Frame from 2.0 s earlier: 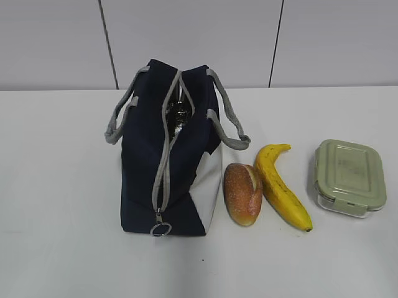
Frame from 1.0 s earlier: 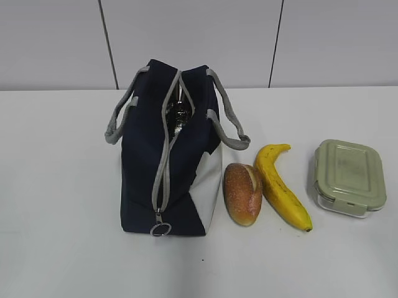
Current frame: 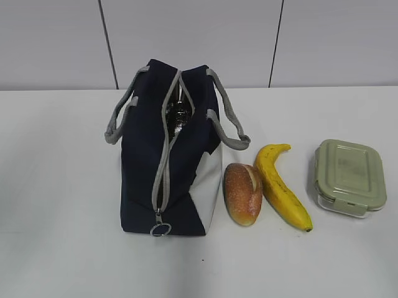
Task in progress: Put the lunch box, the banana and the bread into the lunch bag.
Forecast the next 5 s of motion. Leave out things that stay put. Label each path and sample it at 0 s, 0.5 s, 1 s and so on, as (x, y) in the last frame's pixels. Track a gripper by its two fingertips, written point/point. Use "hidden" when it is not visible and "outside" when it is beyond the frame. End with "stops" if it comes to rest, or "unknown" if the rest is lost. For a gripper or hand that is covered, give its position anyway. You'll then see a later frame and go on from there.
robot's left gripper: outside (33, 80)/(60, 71) (111, 78)/(135, 72) (131, 98)/(153, 92) (135, 103)/(155, 99) (141, 102)/(141, 102) stops
robot's right gripper: outside outside outside outside outside outside outside outside outside (384, 163)/outside (374, 169)/outside

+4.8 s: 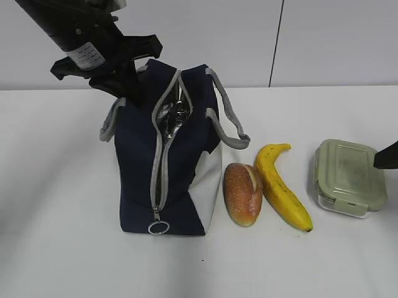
navy lunch bag: (170, 149) (170, 149) (170, 149) (170, 149) (170, 149) (170, 149) (170, 149) (172, 148) (174, 148) (178, 147) (182, 148)
green-lidded lunch box: (349, 178) (349, 178) (349, 178) (349, 178) (349, 178) (341, 177) (317, 164) (279, 128) (242, 92) (217, 81) (210, 114)
robot's left gripper: (141, 102)/(141, 102) (141, 102)/(142, 102) (141, 102)/(142, 102) (142, 101)/(142, 101) (142, 101)/(142, 101) (142, 101)/(142, 101) (142, 101)/(142, 101) (148, 99)/(148, 99) (152, 96)/(152, 96) stops
robot's right gripper: (377, 167)/outside (374, 158)/outside (378, 156)/outside (362, 162)/(390, 180) (350, 173)/(375, 192) (347, 175)/(366, 193) (338, 159)/(348, 174) (326, 101)/(332, 118) (252, 42)/(256, 66) (233, 74)/(242, 92) (232, 112)/(244, 127)

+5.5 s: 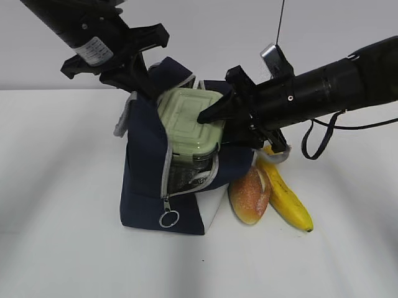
green-lidded lunch box: (190, 127) (184, 135) (183, 147) (185, 156) (185, 161) (183, 162) (180, 163) stops
yellow banana: (281, 188) (282, 188) (287, 189) (289, 189) (289, 189) (289, 189) (289, 189) (289, 189) (289, 189) (287, 181) (275, 145)
robot's left gripper: (153, 95)/(153, 95) (154, 95)/(154, 95) (153, 96)/(153, 96) (154, 96)/(154, 96) (152, 97)/(152, 97) (150, 100)/(150, 100) (150, 101)/(150, 101) stops
robot's right gripper: (201, 122)/(215, 138) (187, 125)/(200, 141) (190, 148)/(204, 162) (193, 154)/(209, 169) (190, 138)/(206, 152) (248, 131)/(269, 138) (294, 182)/(317, 178) (286, 208)/(315, 200) (277, 200)/(302, 191) (278, 207)/(295, 201) (308, 206)/(324, 199)

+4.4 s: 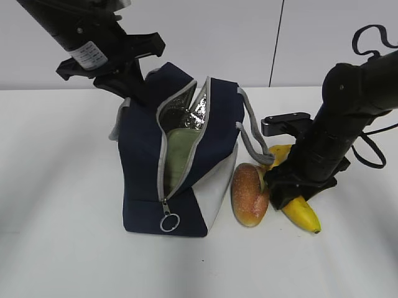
yellow banana: (289, 189) (277, 152) (265, 116) (253, 80) (198, 96) (186, 118) (185, 122) (180, 129) (178, 133) stops
robot's right gripper: (277, 207)/(297, 200) (298, 210)/(314, 204) (318, 163)/(337, 157) (238, 86)/(255, 91) (177, 93)/(189, 107) (172, 119)/(184, 133) (178, 112)/(190, 126) (176, 118)/(190, 136) (166, 113)/(180, 135) (206, 105)/(222, 116) (263, 155)/(283, 160)

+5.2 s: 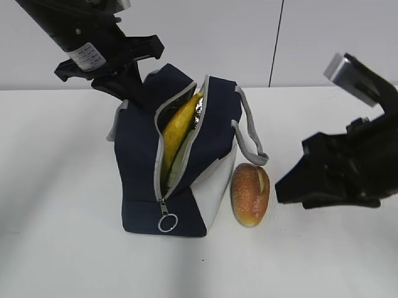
brown bread roll: (251, 194) (251, 194) (251, 194) (250, 195) (248, 197) (255, 226) (239, 199) (205, 121) (191, 110) (188, 122) (186, 132)
robot's right gripper: (280, 199)/(301, 202) (292, 225)/(313, 225) (268, 222)/(306, 225) (241, 189)/(275, 193) (232, 191)/(260, 195) (240, 221)/(266, 222) (228, 194)/(252, 201) (187, 90)/(210, 110) (177, 98)/(198, 118) (173, 101)/(199, 125) (187, 70)/(209, 92)

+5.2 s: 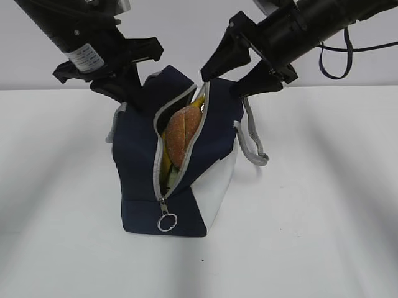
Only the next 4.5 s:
navy lunch bag: (177, 151) (177, 151) (175, 151) (199, 130) (223, 128) (231, 139) (234, 141) stops
green-lidded lunch box: (177, 163) (177, 163) (176, 163) (199, 153) hidden hidden hidden hidden hidden hidden
yellow banana: (178, 139) (178, 139) (177, 138) (205, 125) (226, 124) (231, 138) (235, 140) hidden hidden hidden
brown bread roll: (185, 136) (185, 136) (184, 135) (207, 128) (226, 123) hidden hidden hidden hidden hidden
robot's left gripper: (144, 107)/(144, 107) (144, 107)/(144, 107) (144, 106)/(144, 106) (181, 85)/(181, 85) (201, 85)/(201, 85) (187, 102)/(212, 92) (187, 76)/(216, 71) (186, 109)/(216, 111) (146, 149)/(174, 157) (145, 149)/(172, 157)
robot's right gripper: (205, 80)/(229, 95) (222, 107)/(247, 117) (216, 116)/(220, 118) (241, 90)/(242, 91) (254, 84)/(254, 84) (245, 80)/(266, 85) (276, 72)/(299, 76) (289, 175)/(306, 164) (295, 260)/(304, 232) (265, 254)/(273, 229)

